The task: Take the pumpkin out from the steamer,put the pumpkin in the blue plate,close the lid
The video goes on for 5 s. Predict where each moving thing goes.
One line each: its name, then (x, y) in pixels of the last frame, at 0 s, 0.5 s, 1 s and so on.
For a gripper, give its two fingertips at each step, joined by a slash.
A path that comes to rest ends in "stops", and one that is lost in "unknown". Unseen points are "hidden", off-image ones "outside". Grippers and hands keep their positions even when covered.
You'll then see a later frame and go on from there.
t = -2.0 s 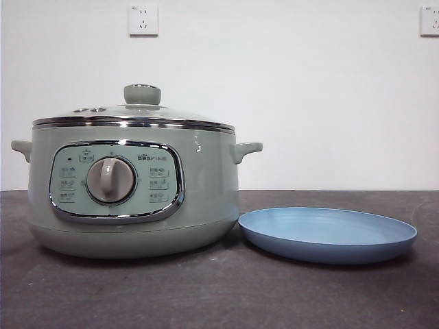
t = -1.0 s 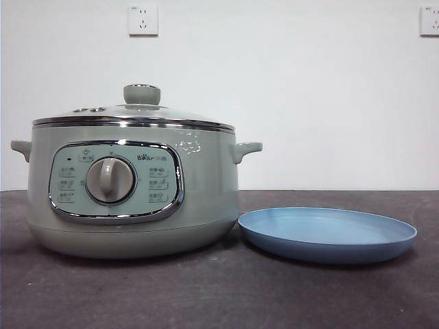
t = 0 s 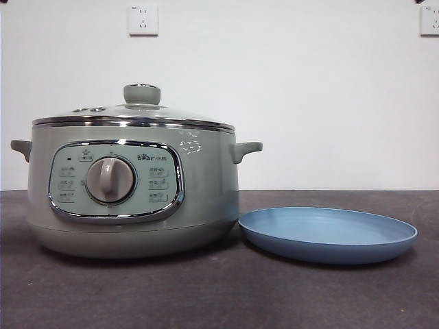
glass steamer lid with knob: (135, 112) (135, 112) (135, 112) (135, 112) (135, 112) (123, 92) (86, 36) (44, 8) (20, 9) (15, 11) (16, 11)
left gripper: outside (55, 29)/(73, 1) (106, 69)/(134, 51) (129, 97)/(165, 86) (132, 104)/(165, 97) (133, 104)/(162, 98) outside outside outside outside outside
right gripper: outside outside outside outside outside outside (322, 0)/(346, 36) (229, 18)/(269, 59) (131, 82)/(188, 94) (118, 171)/(171, 173) (143, 128)/(196, 124)

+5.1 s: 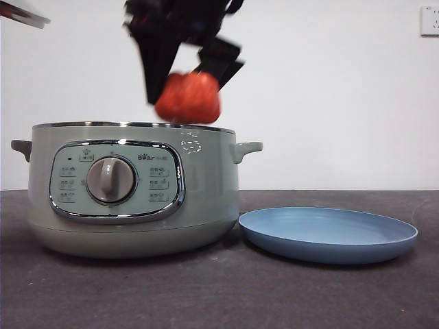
glass steamer lid with knob: (16, 11) (21, 9) (27, 11) (38, 10) (45, 7) (88, 29) (134, 107) (135, 111) stops
orange pumpkin with green stem: (187, 97) (305, 94) (339, 184) (332, 212) (331, 217) stops
left gripper: outside outside outside outside outside outside (132, 96)/(160, 93) (133, 101)/(162, 97) (131, 101)/(161, 96) (127, 104)/(165, 97) outside
right gripper: (152, 104)/(204, 98) (266, 109)/(322, 91) (302, 193)/(356, 179) (294, 220)/(351, 210) (296, 220)/(358, 214) (316, 119)/(375, 125) (352, 13)/(414, 31) (372, 12)/(435, 28) (372, 12)/(435, 28) (372, 12)/(435, 28) outside

